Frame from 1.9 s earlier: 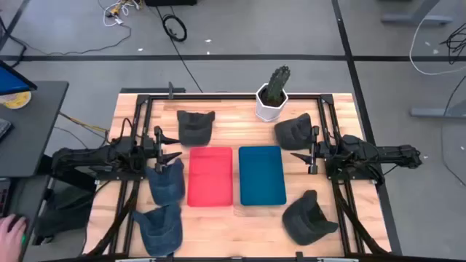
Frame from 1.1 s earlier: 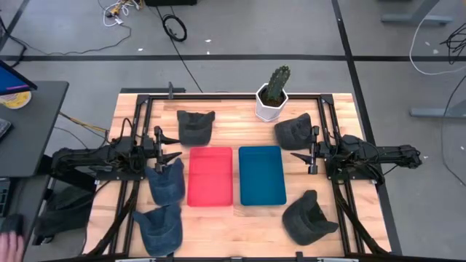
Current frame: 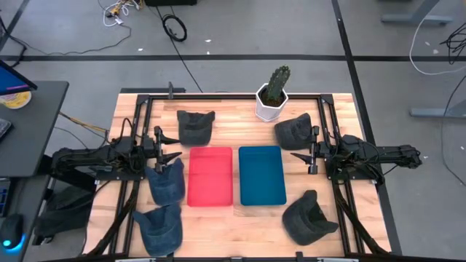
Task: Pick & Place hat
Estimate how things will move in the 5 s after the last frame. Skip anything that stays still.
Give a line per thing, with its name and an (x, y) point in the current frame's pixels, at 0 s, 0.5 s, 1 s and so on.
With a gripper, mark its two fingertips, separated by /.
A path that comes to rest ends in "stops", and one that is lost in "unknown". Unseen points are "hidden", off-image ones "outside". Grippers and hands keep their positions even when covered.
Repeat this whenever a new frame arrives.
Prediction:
robot's right gripper: (291, 153)/(291, 143) (291, 153)/(291, 143) (291, 153)/(291, 143) (291, 153)/(291, 143) (291, 153)/(291, 143) (291, 153)/(291, 143) (292, 152)/(292, 141) (308, 140)/(306, 130) (358, 121)/(358, 109) (373, 115)/(372, 102) (386, 84)/(387, 74)

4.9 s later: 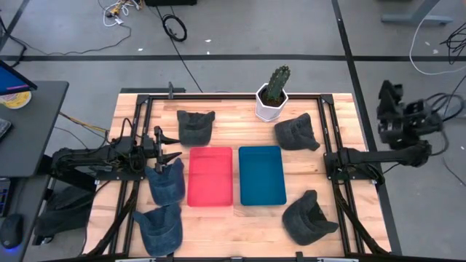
robot's right gripper: (384, 91)/(384, 80) (381, 53)/(388, 49) (387, 36)/(398, 34) (389, 36)/(396, 34) (385, 36)/(398, 33) (382, 21)/(398, 18) (377, 21)/(393, 18) (368, 33)/(383, 32) (354, 50)/(368, 48) (353, 48)/(365, 45) (378, 27)/(389, 22)

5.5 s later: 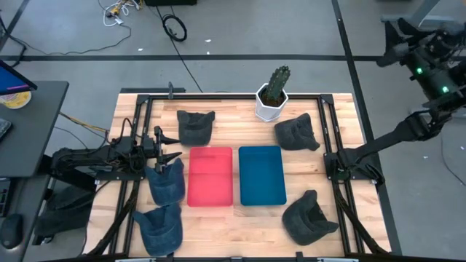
robot's right gripper: (385, 22)/(398, 18) (368, 29)/(385, 23) (328, 60)/(338, 53) (312, 88)/(321, 82) (306, 104)/(314, 99) (307, 117)/(316, 113) (312, 122)/(322, 119) (300, 128)/(308, 126) (294, 130)/(301, 129) stops

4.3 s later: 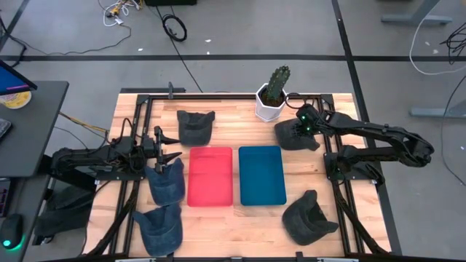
dark gray cap: (296, 132) (295, 132) (293, 132) (291, 132) (290, 132) (293, 130) (296, 128) (298, 126) (291, 134) (275, 151) (269, 167)
robot's right gripper: (292, 130)/(300, 129) (291, 130)/(298, 128) (287, 129)/(294, 127) (283, 125)/(290, 123) (283, 129)/(290, 127) (289, 134)/(294, 132) (292, 133)/(292, 133) (300, 126)/(300, 126) (296, 139)/(296, 139) (283, 156)/(283, 156) (277, 171)/(277, 171)

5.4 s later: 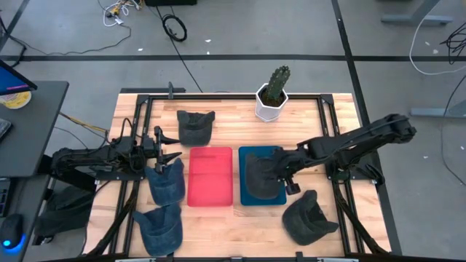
dark gray cap: (308, 219) (308, 219) (308, 219) (308, 219) (308, 219) (308, 219) (308, 219) (308, 219) (305, 223) (299, 229) (281, 195)
robot's right gripper: (272, 178)/(272, 178) (270, 181)/(270, 181) (272, 183)/(270, 179) (270, 184)/(272, 174) (287, 195)/(292, 187) (301, 202)/(307, 194) (306, 223)/(313, 218) (305, 224)/(312, 219) (309, 225)/(309, 224) (307, 234)/(307, 234) (291, 202)/(291, 202)

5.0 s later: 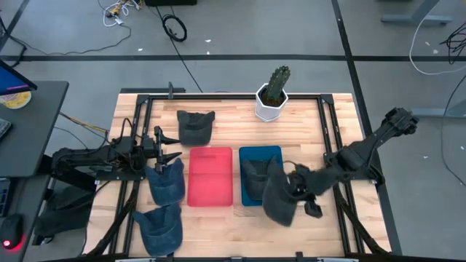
dark gray cap: (281, 195) (271, 179) (268, 179) (267, 181) stops
robot's right gripper: (291, 202)/(291, 202) (280, 176)/(280, 176) (274, 179)/(274, 179) (271, 182)/(270, 181) (270, 183)/(270, 181) (271, 186)/(269, 178) (258, 186)/(256, 176) (247, 180)/(245, 170) stops

